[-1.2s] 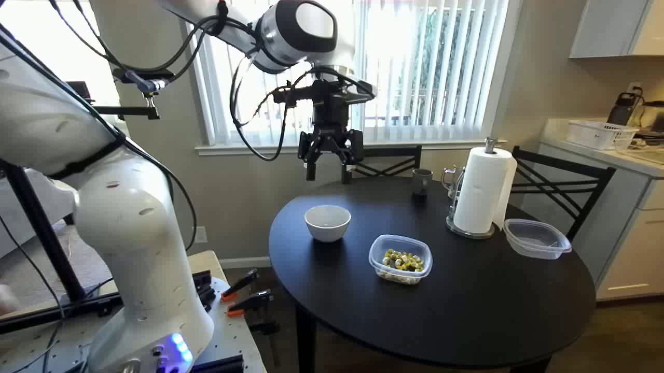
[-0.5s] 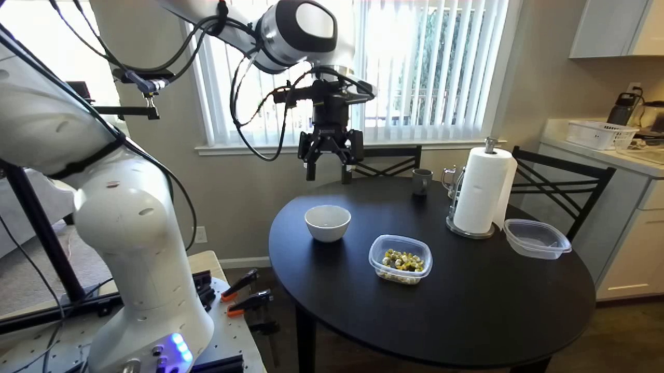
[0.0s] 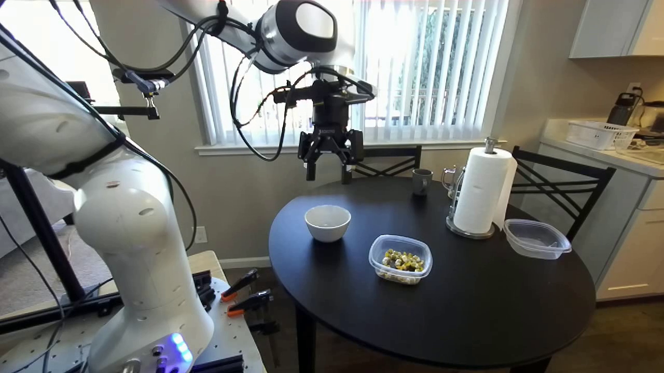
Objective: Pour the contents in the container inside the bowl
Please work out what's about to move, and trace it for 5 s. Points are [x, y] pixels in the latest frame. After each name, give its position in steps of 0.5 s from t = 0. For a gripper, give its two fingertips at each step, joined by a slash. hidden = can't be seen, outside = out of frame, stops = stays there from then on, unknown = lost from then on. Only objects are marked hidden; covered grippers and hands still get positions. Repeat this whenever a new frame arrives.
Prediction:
clear plastic container: [400, 259] [400, 259] [400, 259] [400, 259] [400, 259] [400, 259] [400, 259] [399, 258] [397, 252] [393, 235] [372, 207]
pile of gold-wrapped candies: [402, 264] [402, 264] [402, 264] [402, 264] [402, 264] [402, 264] [402, 264] [400, 263] [397, 257] [393, 240] [372, 213]
gripper: [345, 184]/[313, 181] [352, 188]/[317, 190] [370, 219]/[336, 221] [383, 226]/[353, 225] [397, 230]/[369, 227] [402, 252]/[373, 244] [388, 261]/[360, 253] [377, 262]/[361, 258] [373, 256]/[370, 255] [370, 239]/[368, 238] [349, 213]/[347, 213]

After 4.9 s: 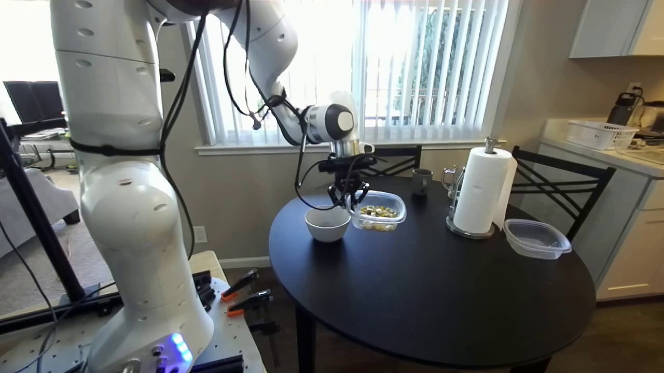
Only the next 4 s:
clear plastic container: [377, 210] [347, 190] [328, 186] [314, 190] [300, 192] [296, 188] [307, 184] stops
pile of gold-wrapped candies: [377, 217] [348, 196] [330, 195] [317, 201] [303, 205] [298, 202] [311, 201] [316, 213] [326, 222]
gripper: [353, 216]/[351, 216] [324, 194]/[322, 194] [306, 173]/[304, 173] [304, 172]/[303, 171] [280, 180]/[278, 179] [280, 173]/[279, 172] [295, 165]/[295, 163] stops

